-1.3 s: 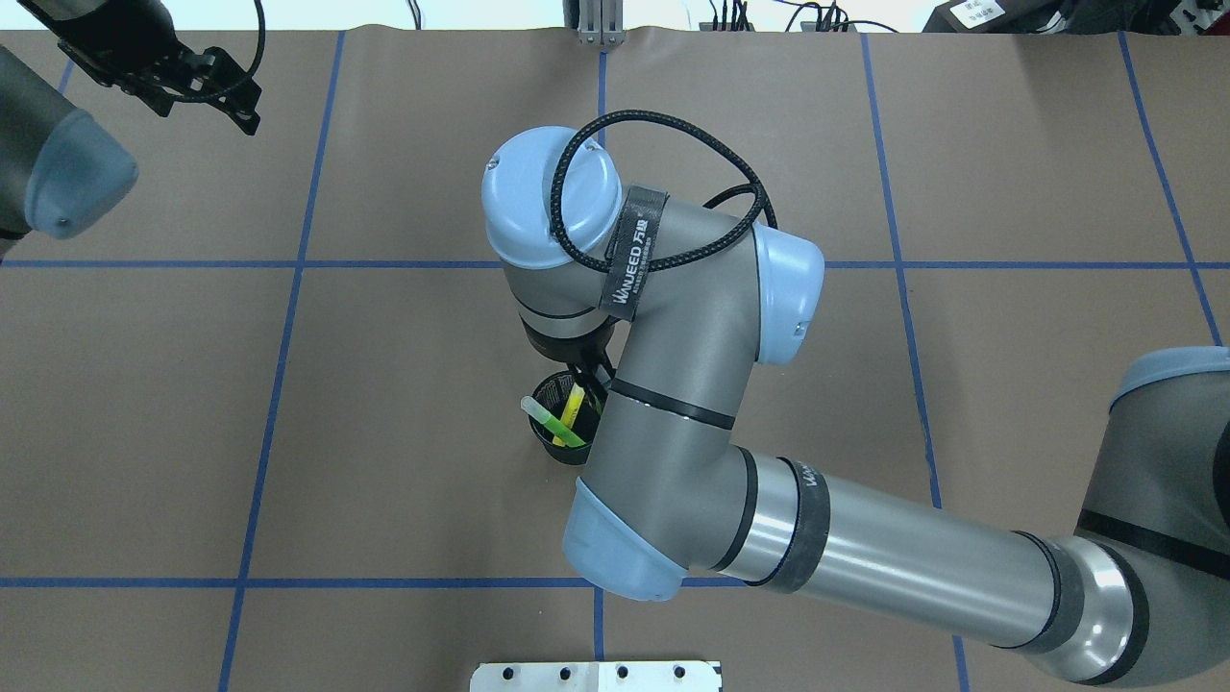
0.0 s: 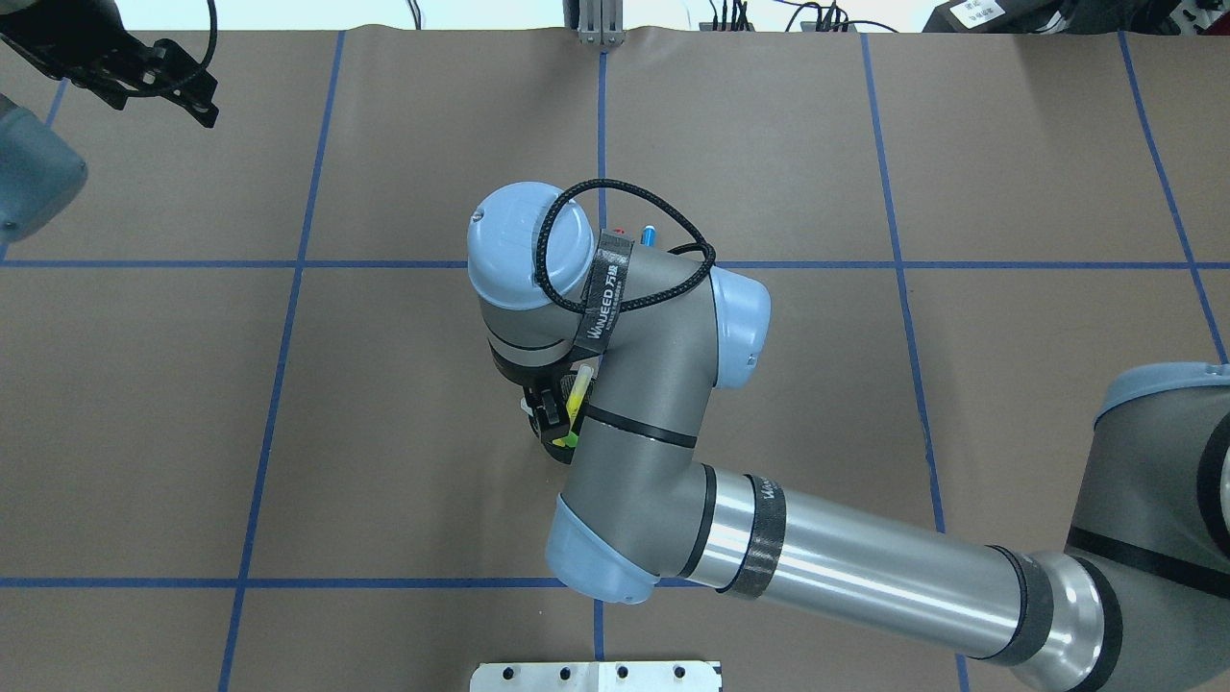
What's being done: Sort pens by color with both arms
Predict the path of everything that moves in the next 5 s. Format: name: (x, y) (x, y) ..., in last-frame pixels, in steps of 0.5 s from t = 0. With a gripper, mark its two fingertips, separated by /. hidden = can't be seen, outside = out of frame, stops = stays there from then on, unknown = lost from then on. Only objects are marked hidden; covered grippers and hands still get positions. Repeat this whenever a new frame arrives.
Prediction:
robot's right gripper: (524, 352)/(544, 420) (518, 372)/(530, 433) (523, 384)/(532, 437) (540, 404)/(546, 443) (538, 404)/(544, 441) (540, 395)/(546, 433) (540, 388)/(545, 426) (530, 386)/(534, 424) (528, 396)/(531, 422) (529, 403)/(531, 417) (519, 403)/(521, 418)

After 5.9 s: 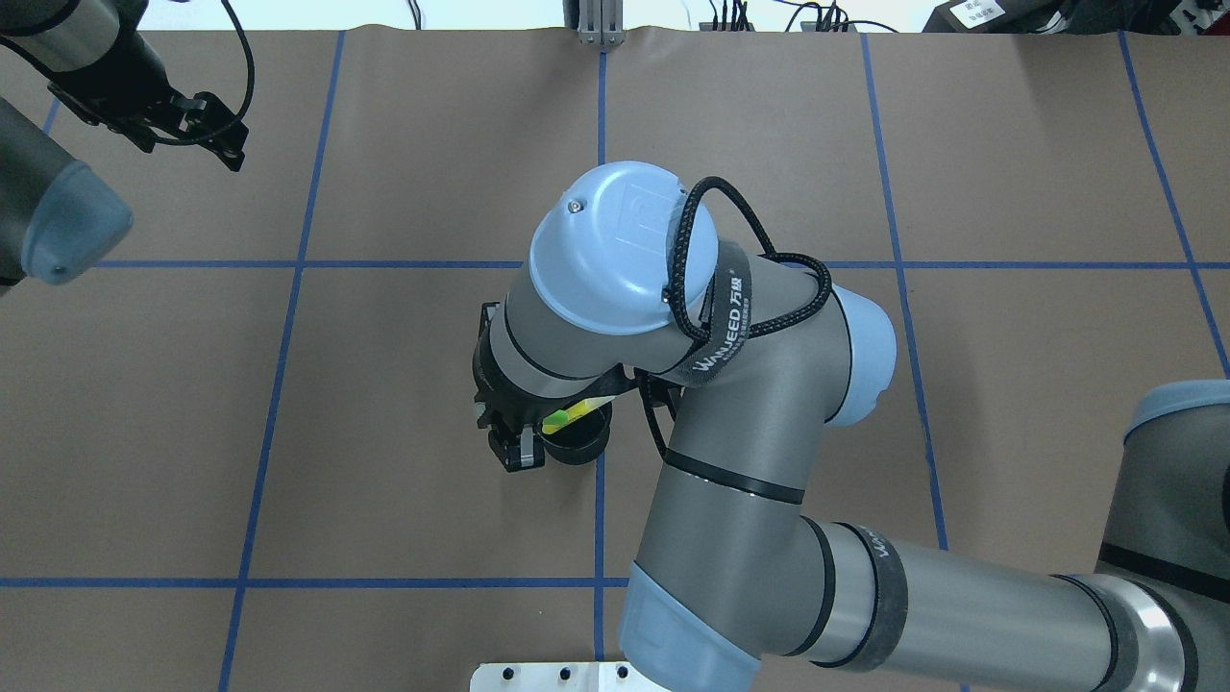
green highlighter pen: (521, 409) hidden hidden hidden hidden hidden hidden (540, 254) stops
robot's left gripper: (154, 145)/(236, 164) (176, 172)/(256, 189) (153, 202)/(233, 218) (138, 228)/(218, 243) (133, 233)/(213, 248) (132, 234)/(212, 249) (132, 234)/(212, 249) (145, 234)/(225, 247) (259, 255)/(340, 258) (389, 320)/(469, 325) (491, 369)/(575, 367)
robot's right gripper: (486, 403)/(488, 421) (458, 338)/(466, 355) (475, 240)/(488, 252) (493, 188)/(508, 194) (503, 196)/(517, 199) (513, 238)/(526, 241) (509, 243)/(528, 246) (502, 222)/(557, 226) (563, 191)/(638, 190) (661, 168)/(733, 166) (722, 154)/(794, 153)

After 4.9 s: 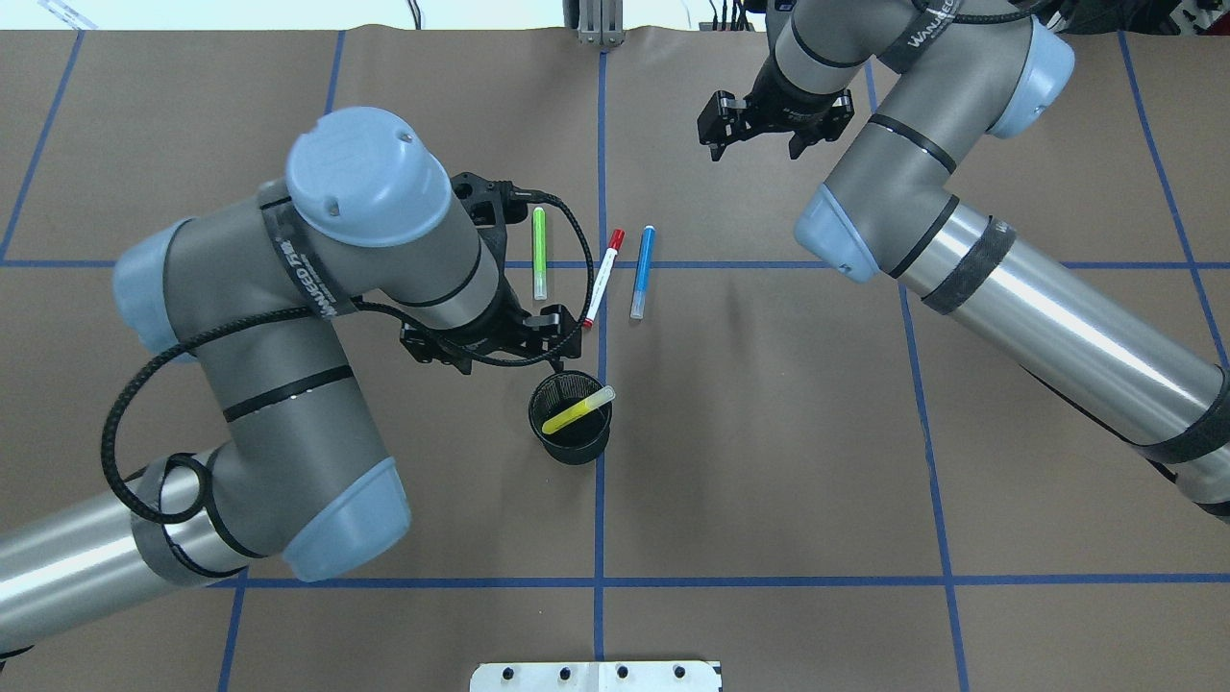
robot's left gripper: (470, 362)/(553, 362) (546, 361)/(628, 362) (573, 363)/(646, 366) (571, 358)/(634, 362) (578, 370)/(634, 375) (578, 374)/(626, 379) (578, 375)/(619, 379) (572, 376)/(613, 381) (570, 377)/(607, 383) (574, 377)/(613, 383) (582, 393)/(622, 398)

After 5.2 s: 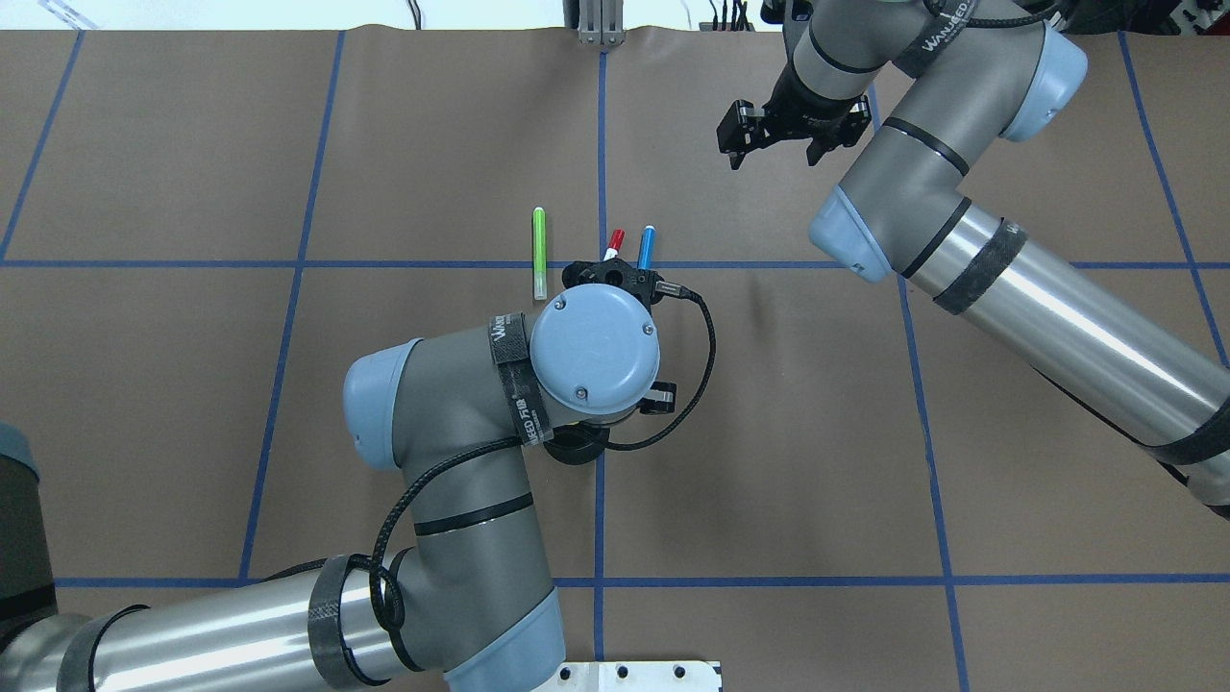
yellow highlighter pen: hidden hidden hidden hidden (577, 406) (573, 403) (568, 398) (560, 396) (557, 397) (558, 395) (555, 371)
robot's left gripper: (582, 398)/(622, 403) (581, 405)/(620, 411) (580, 405)/(619, 410) (579, 399)/(617, 404) (575, 390)/(612, 395) (571, 377)/(606, 382) (562, 356)/(596, 360) (550, 354)/(581, 359) (555, 355)/(573, 358) (560, 351)/(573, 354) (554, 329)/(568, 330)

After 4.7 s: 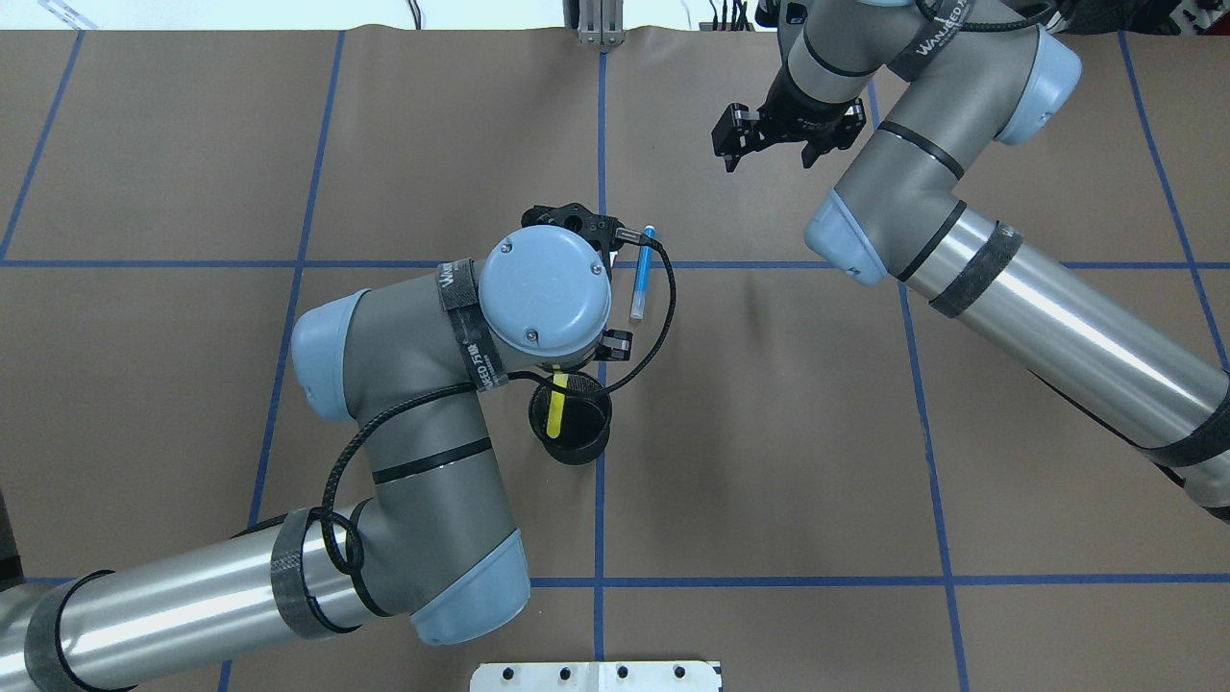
yellow highlighter pen: (559, 392) (548, 349) (523, 289) (499, 229) (480, 178) (469, 180) (463, 199) (478, 227) (491, 266) stops
robot's left gripper: (559, 346)/(572, 348) (547, 303)/(561, 305) (529, 245)/(544, 246) (481, 157)/(496, 157) (468, 125)/(482, 125) (464, 132)/(477, 132) (457, 154)/(469, 154) (479, 190)/(491, 189) (486, 216)/(498, 216) (485, 222)/(499, 222) (470, 199)/(504, 198)

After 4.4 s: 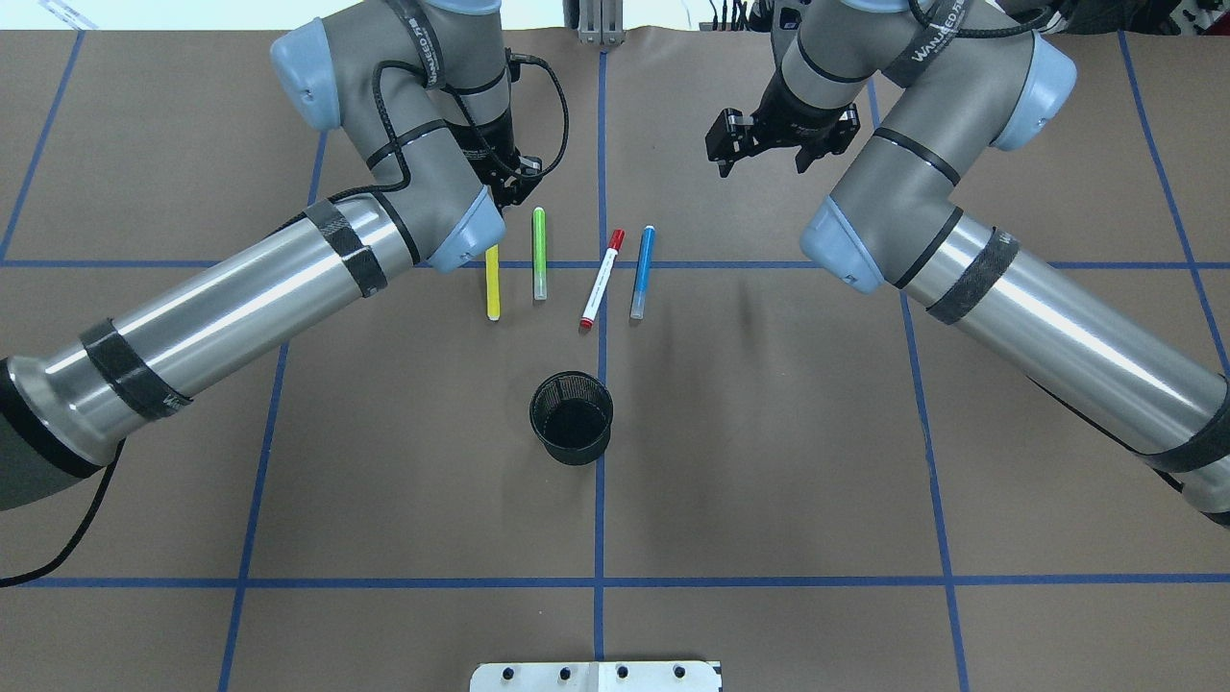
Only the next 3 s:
robot's left gripper: (486, 223)/(498, 223) (475, 205)/(506, 205) (340, 125)/(414, 126) (158, 75)/(231, 89) outside/(52, 91) outside outside
robot's right gripper: (723, 170)/(794, 167) (726, 164)/(797, 161) (800, 132)/(869, 124) (920, 109)/(988, 98) (1050, 125)/(1117, 114) (1171, 130)/outside (1228, 146)/outside

